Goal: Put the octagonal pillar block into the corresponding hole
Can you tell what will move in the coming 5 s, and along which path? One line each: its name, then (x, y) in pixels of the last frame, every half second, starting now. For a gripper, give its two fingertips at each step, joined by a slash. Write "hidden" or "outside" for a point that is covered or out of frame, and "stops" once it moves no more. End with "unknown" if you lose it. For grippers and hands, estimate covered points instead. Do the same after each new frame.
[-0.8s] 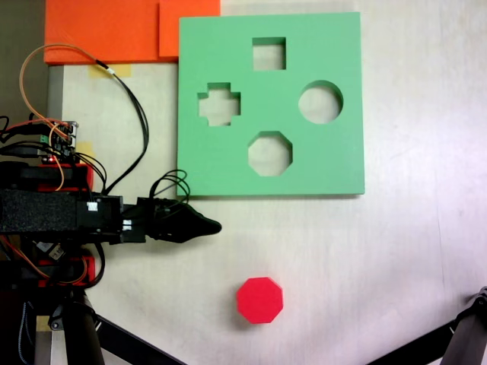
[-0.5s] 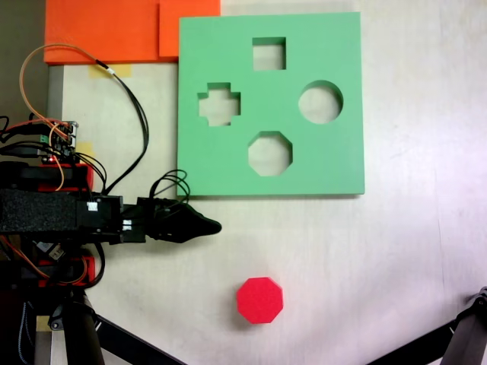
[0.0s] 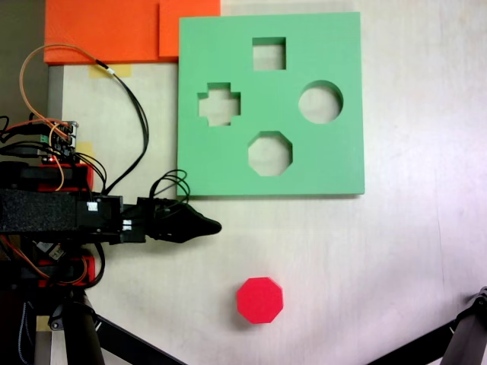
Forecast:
red octagonal block: (259, 300) (259, 300) (259, 300) (259, 300) (259, 300) (262, 299) (264, 297) (266, 296) (271, 274) (266, 228) (257, 175)
gripper: (216, 220)/(184, 218) (215, 235)/(184, 224) (199, 258)/(172, 230) (229, 265)/(196, 230) (273, 315)/(219, 252) (273, 313)/(224, 255) (274, 316)/(227, 260) (262, 304)/(229, 264) (266, 289)/(230, 250) (272, 194)/(224, 170) (265, 167)/(215, 148)

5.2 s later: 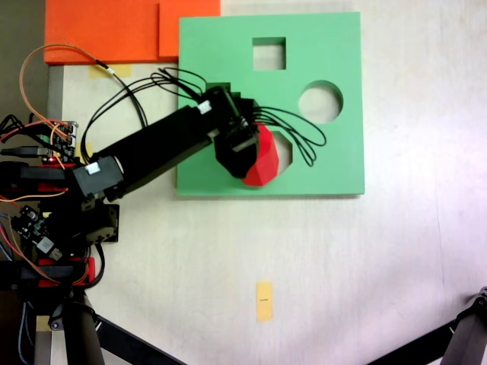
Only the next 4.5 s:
red octagonal block: (254, 154) (264, 149) (271, 145) (270, 145) (269, 146) (269, 148) stops
gripper: (265, 169)/(216, 149) (269, 166)/(221, 147) (280, 157)/(232, 139) (278, 158)/(231, 140) (281, 154)/(233, 139) (303, 155)/(229, 132) (301, 135)/(213, 121) (274, 177)/(205, 172) (250, 225)/(202, 216) (217, 223)/(176, 221)

